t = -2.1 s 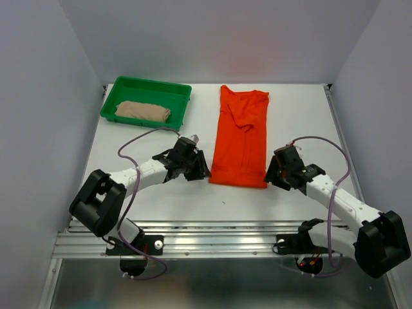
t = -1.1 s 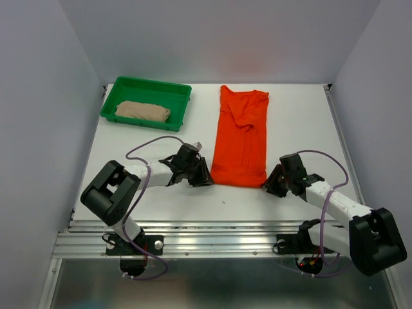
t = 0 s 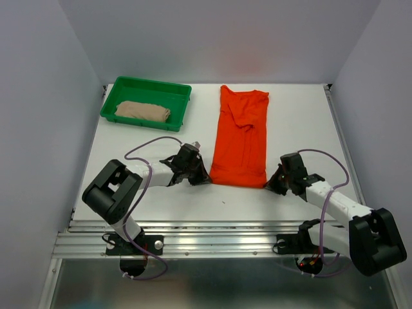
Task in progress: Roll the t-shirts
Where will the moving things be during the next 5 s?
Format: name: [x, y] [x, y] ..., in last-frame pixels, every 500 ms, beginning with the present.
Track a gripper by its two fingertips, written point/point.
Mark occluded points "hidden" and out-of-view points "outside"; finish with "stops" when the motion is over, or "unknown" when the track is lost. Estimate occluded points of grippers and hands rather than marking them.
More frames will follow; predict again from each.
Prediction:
robot's right gripper: [265, 185]/[265, 185] [264, 177]/[275, 184] [226, 162]/[226, 162] [213, 162]/[213, 162] [211, 164]/[211, 164] [212, 165]/[212, 165] [242, 155]/[250, 158] [258, 188]/[265, 193] [260, 187]/[265, 191] [261, 188]/[261, 188] [262, 185]/[262, 185]

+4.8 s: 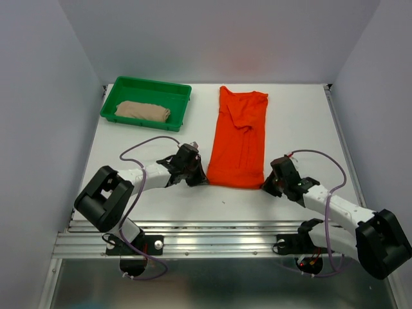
red t-shirt: [239, 141] [240, 139] [240, 136] [241, 133] stops
robot's left gripper: [209, 182]/[209, 182] [211, 175]/[211, 175] [212, 171]/[212, 171] [212, 169]/[212, 169] [214, 161]/[214, 161] [214, 156]/[214, 156] [214, 156]/[214, 156] [214, 152]/[214, 152] [203, 150]/[214, 148] [220, 144]/[220, 144] [221, 157]/[221, 157]
robot's right gripper: [261, 186]/[261, 186] [262, 183]/[262, 183] [265, 175]/[265, 175] [267, 168]/[267, 168] [269, 163]/[269, 163] [269, 160]/[269, 160] [269, 157]/[269, 157] [268, 156]/[268, 156] [266, 150]/[273, 154] [259, 152]/[259, 152] [258, 157]/[258, 157]

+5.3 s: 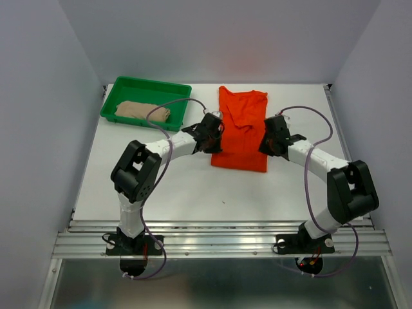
red t-shirt: [241, 131] [241, 131] [240, 131] [240, 131] [240, 130] [237, 134] [228, 148] stops
robot's left gripper: [220, 151]/[220, 151] [219, 152]/[219, 152] [217, 143]/[217, 143] [204, 144]/[204, 144] [179, 143]/[179, 143] [178, 148]/[178, 148] [168, 147]/[168, 147] [145, 142]/[145, 142] [145, 143]/[145, 143] [147, 145]/[147, 145] [147, 146]/[147, 146]
robot's right gripper: [262, 149]/[262, 149] [265, 157]/[265, 157] [271, 144]/[271, 144] [253, 154]/[255, 154] [243, 157]/[245, 157] [237, 161]/[239, 161] [211, 170]/[219, 169] [204, 176]/[218, 165] [206, 185]/[216, 172] [204, 185]/[213, 173] [200, 181]/[209, 169]

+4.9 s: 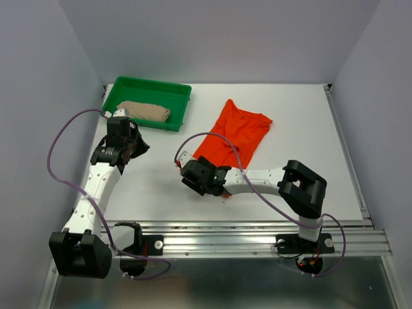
robot's left gripper: [147, 146]/[147, 146] [147, 146]/[147, 146] [148, 148]/[148, 148] [148, 148]/[148, 148] [149, 150]/[149, 150] [149, 150]/[149, 150] [149, 151]/[149, 151] [155, 152]/[155, 152] [178, 167]/[178, 167] [185, 171]/[185, 171] [189, 166]/[189, 166]
robot's right gripper: [201, 182]/[210, 170] [200, 184]/[210, 172] [202, 178]/[207, 173] [205, 176]/[205, 176] [201, 178]/[201, 178] [197, 176]/[197, 176] [197, 180]/[197, 180] [200, 175]/[200, 175] [200, 177]/[200, 177] [200, 177]/[200, 177] [198, 173]/[207, 173]

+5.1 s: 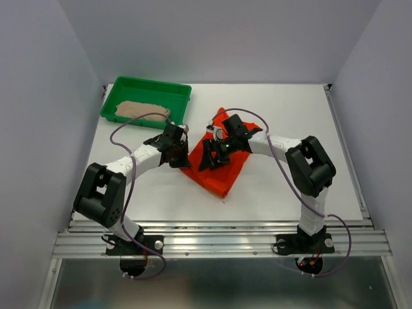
robot's left gripper: [189, 166]/[189, 166] [190, 165]/[190, 165] [190, 165]/[190, 165] [190, 164]/[190, 164] [190, 164]/[190, 164] [190, 164]/[190, 164] [189, 166]/[189, 166] [189, 165]/[189, 165] [196, 161]/[196, 161] [201, 163]/[201, 163] [200, 162]/[200, 162]
robot's right gripper: [199, 170]/[209, 170] [204, 184]/[218, 175] [212, 189]/[224, 180] [213, 194]/[221, 187] [217, 190]/[217, 190] [217, 188]/[217, 188] [217, 190]/[218, 189] [219, 182]/[230, 176] [221, 180]/[221, 180] [225, 181]/[225, 181] [228, 178]/[228, 178]

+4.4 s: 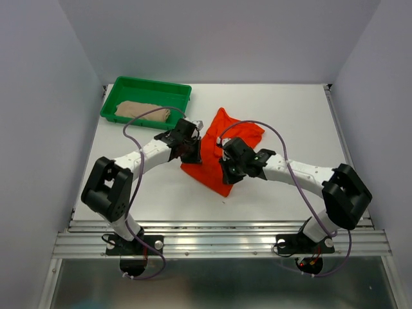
robot's left gripper: [202, 163]/[202, 163] [201, 163]/[201, 163] [196, 155]/[196, 155] [187, 166]/[187, 166] [186, 159]/[186, 159] [195, 164]/[195, 164] [191, 163]/[191, 163] [169, 139]/[169, 139] [156, 141]/[156, 141] [156, 142]/[156, 142] [157, 146]/[157, 146]
robot's right gripper: [223, 182]/[223, 182] [229, 180]/[229, 180] [219, 168]/[219, 168] [210, 171]/[210, 171] [212, 160]/[212, 160] [226, 177]/[226, 177] [229, 176]/[229, 176] [206, 167]/[215, 162] [200, 185]/[211, 172] [204, 179]/[210, 173] [205, 177]/[205, 177]

